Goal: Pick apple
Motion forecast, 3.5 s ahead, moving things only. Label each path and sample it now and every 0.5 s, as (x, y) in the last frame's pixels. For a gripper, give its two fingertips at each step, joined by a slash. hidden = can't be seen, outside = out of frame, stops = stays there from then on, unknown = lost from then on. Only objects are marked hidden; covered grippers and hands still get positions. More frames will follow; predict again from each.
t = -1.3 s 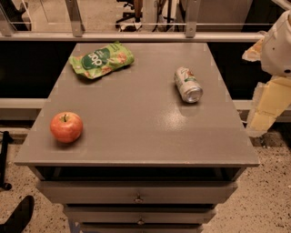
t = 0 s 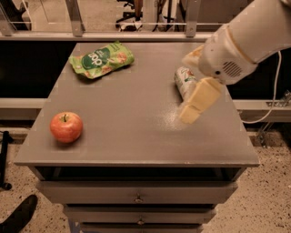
robot gripper: (181, 124)/(183, 61) (153, 125)/(160, 61) (129, 130)/(141, 67) (107, 138)/(124, 76) (84, 143)/(104, 85) (65, 149)/(88, 94) (57, 145)/(75, 107) (60, 139)/(73, 110)

